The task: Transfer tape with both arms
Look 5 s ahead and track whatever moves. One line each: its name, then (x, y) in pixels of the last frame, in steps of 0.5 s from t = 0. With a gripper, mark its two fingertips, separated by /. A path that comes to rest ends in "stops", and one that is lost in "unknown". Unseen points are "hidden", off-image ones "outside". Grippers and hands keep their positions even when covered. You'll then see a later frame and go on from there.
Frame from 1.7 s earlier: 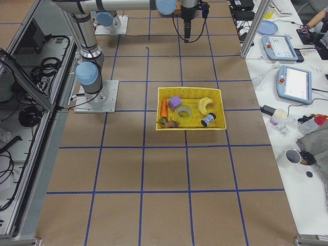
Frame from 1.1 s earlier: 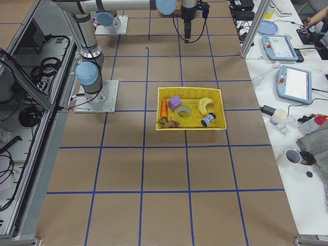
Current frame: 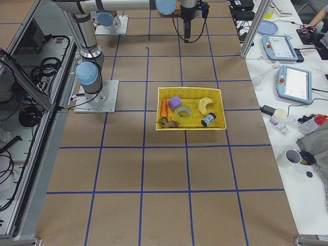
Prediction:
robot's right gripper: (186, 32)/(186, 43) (186, 32)/(186, 43) (186, 32)/(186, 43) (185, 32)/(185, 43) (185, 32)/(185, 43) (185, 33)/(185, 43) (187, 38)/(190, 49) (189, 62)/(195, 74) (191, 92)/(200, 104) (187, 106)/(196, 117) (184, 112)/(191, 121)

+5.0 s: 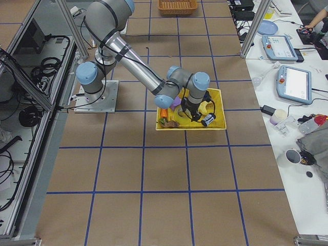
yellow tape roll: (183, 114) (188, 110) (194, 106) (199, 91) (204, 71) (205, 58) (201, 53) stops
robot's left gripper: outside outside outside outside outside outside outside outside/(177, 2) outside/(185, 5) (195, 10)/(196, 15) (202, 28)/(204, 32)
robot's right gripper: (184, 112)/(191, 121) (186, 117)/(188, 120) (197, 113)/(199, 116) (207, 90)/(208, 93) (210, 67)/(211, 69) (206, 58)/(206, 60) (201, 55)/(201, 57) (201, 52)/(200, 57) (201, 43)/(201, 51) (196, 35)/(196, 45) (183, 33)/(183, 43)

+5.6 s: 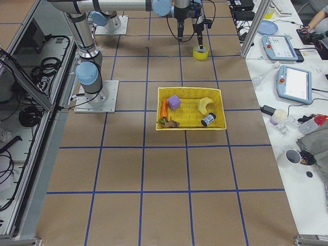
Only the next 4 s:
yellow tape roll: (200, 52) (202, 41) (203, 30) (204, 21) hidden hidden hidden (178, 5) (178, 5)
robot's left gripper: (202, 43)/(202, 48) (200, 47)/(200, 48) (203, 33)/(203, 34) outside/(202, 0) outside outside outside outside outside
robot's right gripper: (181, 31)/(180, 41) (185, 30)/(184, 40) (188, 31)/(187, 41) stops

